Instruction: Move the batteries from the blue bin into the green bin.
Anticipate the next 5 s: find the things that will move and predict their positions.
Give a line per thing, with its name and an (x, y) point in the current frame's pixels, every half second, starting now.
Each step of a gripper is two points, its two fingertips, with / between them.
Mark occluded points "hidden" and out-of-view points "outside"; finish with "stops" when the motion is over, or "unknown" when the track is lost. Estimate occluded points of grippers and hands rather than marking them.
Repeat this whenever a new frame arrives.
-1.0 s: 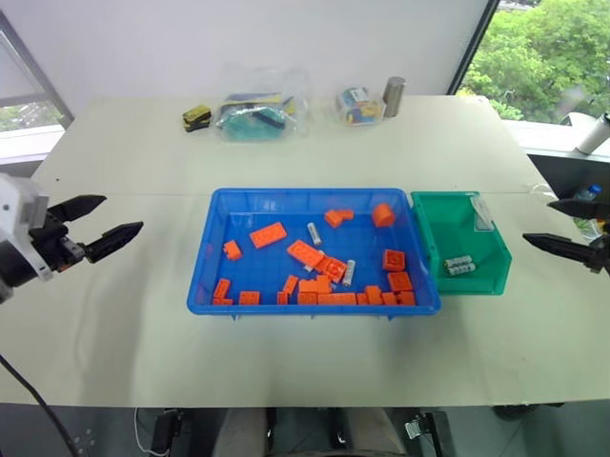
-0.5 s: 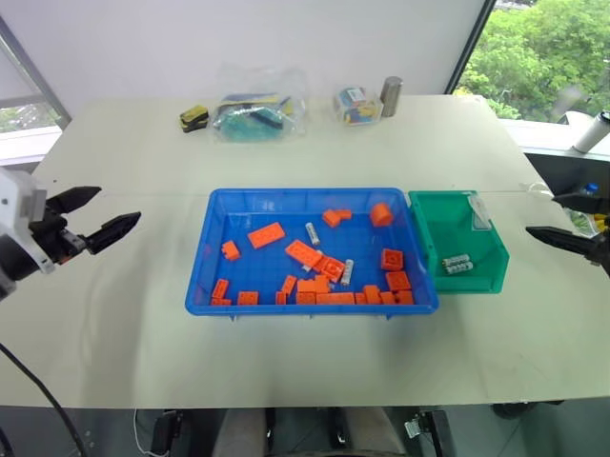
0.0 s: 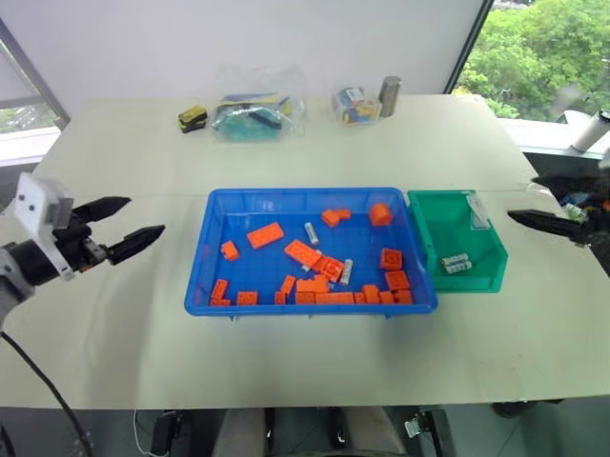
white AA battery: (312, 261) (307, 262) (307, 262) (305, 264) (301, 269) (302, 268) (296, 267) (295, 267) (290, 259) (311, 227) (457, 217)
long orange brick: (302, 253) (299, 253) (299, 252) (294, 252) (280, 252) (236, 248) (234, 249) (234, 250) (234, 250) (235, 249) (237, 247)
left gripper: (132, 199)/(166, 227) (214, 217)/(232, 259) (236, 221)/(250, 263) (241, 219)/(254, 262) (242, 218)/(255, 261) (246, 219)/(260, 263) (251, 222)/(264, 266) (239, 233)/(254, 276) (237, 229)/(253, 272) (243, 222)/(259, 264) (254, 211)/(268, 254)
right gripper: (532, 180)/(506, 212) (373, 200)/(356, 236) (307, 231)/(285, 262) (305, 241)/(284, 269) (296, 243)/(280, 264) (251, 243)/(238, 266) (291, 244)/(303, 280) (289, 240)/(301, 274) (282, 246)/(289, 268) (310, 225)/(311, 233) (461, 216)/(453, 223)

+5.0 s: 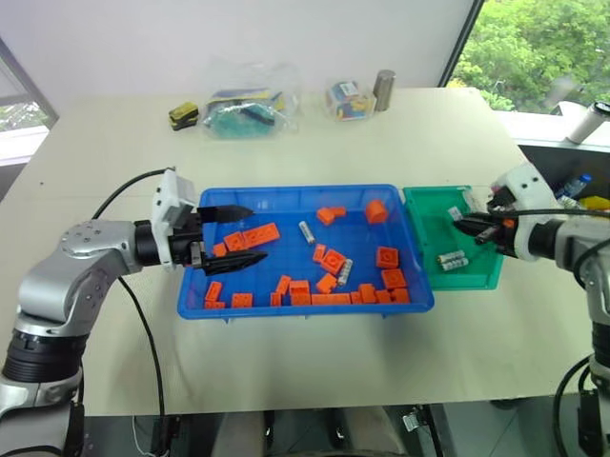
white AA battery: (457, 217) (433, 235) hidden hidden hidden hidden (458, 247) (463, 250) hidden hidden (465, 250)
white AA battery: (307, 232) (306, 231) (311, 230) (299, 230) (312, 229) (389, 242) (462, 253) (466, 255) hidden hidden (468, 257)
white AA battery: (345, 271) (344, 270) (349, 271) (345, 270) (346, 269) (345, 269) (345, 270) (350, 270) (348, 269) (350, 265) (403, 184)
right gripper: (461, 216)/(453, 223) (439, 164)/(417, 181) (317, 216)/(300, 233) (309, 228)/(294, 242) (321, 224)/(313, 233) (402, 209)/(380, 223) (471, 196)/(438, 216) (378, 224)/(367, 259) (356, 250)/(348, 287) (347, 252)/(339, 275) (400, 174)/(384, 196)

